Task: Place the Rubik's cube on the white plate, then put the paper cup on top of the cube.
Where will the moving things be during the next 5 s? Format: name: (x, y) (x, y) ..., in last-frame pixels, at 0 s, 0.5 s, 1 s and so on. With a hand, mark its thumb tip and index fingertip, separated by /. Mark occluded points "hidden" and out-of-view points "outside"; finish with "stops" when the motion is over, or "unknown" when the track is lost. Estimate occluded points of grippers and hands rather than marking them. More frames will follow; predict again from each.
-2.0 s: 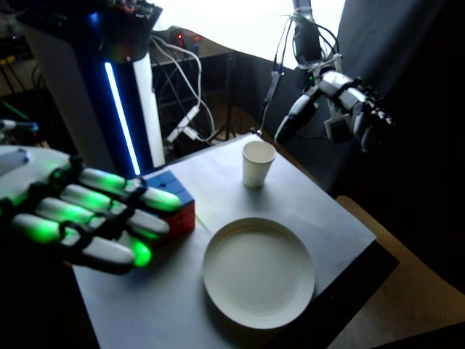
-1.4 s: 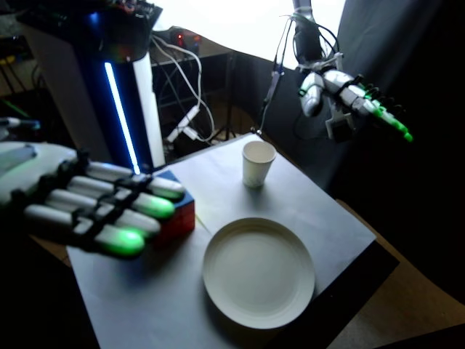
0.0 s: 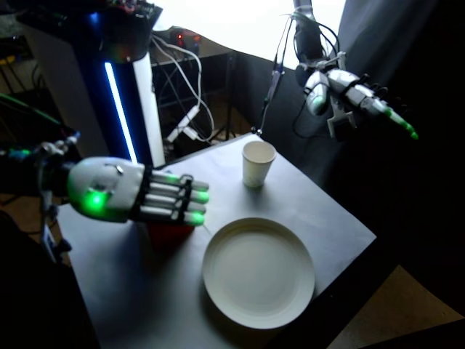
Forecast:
Rubik's cube: (164, 209) (165, 209) (165, 209) (160, 198) (171, 189) (220, 200) (249, 220) (258, 251) (263, 266) (270, 268) (275, 268)
left robot hand: (145, 193)/(209, 187) (148, 195)/(207, 192) (150, 196)/(206, 196) (145, 185)/(198, 185) (154, 173)/(209, 169) (202, 182)/(262, 169) (232, 202)/(294, 196) (239, 228)/(300, 239) (239, 240)/(308, 258) (240, 237)/(315, 253) (237, 231)/(302, 243)
right robot hand: (316, 113)/(416, 137) (319, 114)/(418, 138) (321, 116)/(418, 139) (322, 116)/(417, 135) (323, 116)/(419, 139) (325, 116)/(418, 135) (328, 117)/(422, 138) stops

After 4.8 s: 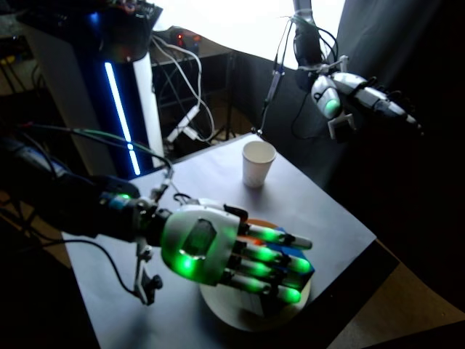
Rubik's cube: (276, 270) (272, 263) (271, 258) (262, 252) (256, 249) stops
left robot hand: (242, 233)/(312, 245) (228, 227)/(287, 240) (222, 221)/(278, 231) (198, 206)/(266, 204) (144, 198)/(215, 191) (80, 200)/(145, 195) (54, 205)/(115, 203) (54, 213)/(113, 214) (55, 215)/(114, 217) stops
right robot hand: (332, 116)/(423, 133) (330, 118)/(421, 138) (331, 116)/(419, 133) (332, 115)/(418, 130) (318, 118)/(397, 131) (293, 121)/(364, 131) (270, 127)/(324, 143) (248, 136)/(280, 161) (245, 141)/(265, 168) (245, 146)/(258, 172) (245, 148)/(255, 171)

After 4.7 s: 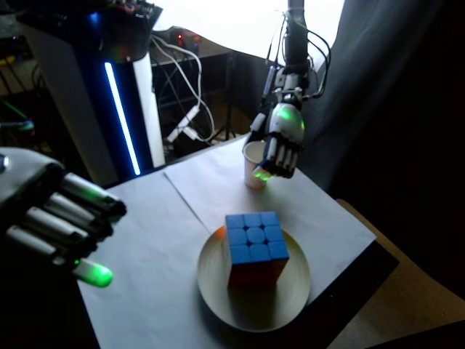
white paper cup: (259, 164) (258, 163) (257, 162) (258, 160) (257, 157) (261, 151) (279, 154) (285, 166) (284, 179) (272, 192) (266, 201)
left robot hand: (57, 217)/(116, 218) (57, 217)/(116, 219) (58, 218)/(116, 220) (58, 218)/(117, 220) (58, 219)/(117, 221) (59, 220)/(118, 222) (65, 221)/(123, 224) (69, 220)/(126, 223) (71, 222)/(128, 225) (71, 223)/(129, 226) (70, 225)/(127, 229)
right robot hand: (246, 148)/(255, 174) (245, 148)/(254, 169) (244, 148)/(254, 165) (248, 143)/(257, 157) (247, 139)/(255, 154) (248, 134)/(261, 146) (265, 132)/(278, 143) (266, 142)/(280, 156) (261, 159)/(277, 171) (250, 173)/(266, 186) (244, 183)/(261, 199)

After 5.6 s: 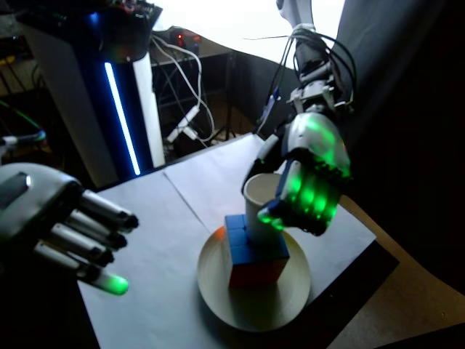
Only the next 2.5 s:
white paper cup: (267, 207) (275, 213) stops
left robot hand: (71, 226)/(129, 230) (71, 227)/(128, 231) (66, 226)/(124, 230) (57, 218)/(115, 221) (45, 204)/(117, 202) (44, 200)/(124, 194)
right robot hand: (244, 190)/(262, 217) (248, 185)/(277, 225) (248, 156)/(291, 180) (272, 114)/(316, 123) (285, 103)/(312, 93) (291, 98)/(321, 82)

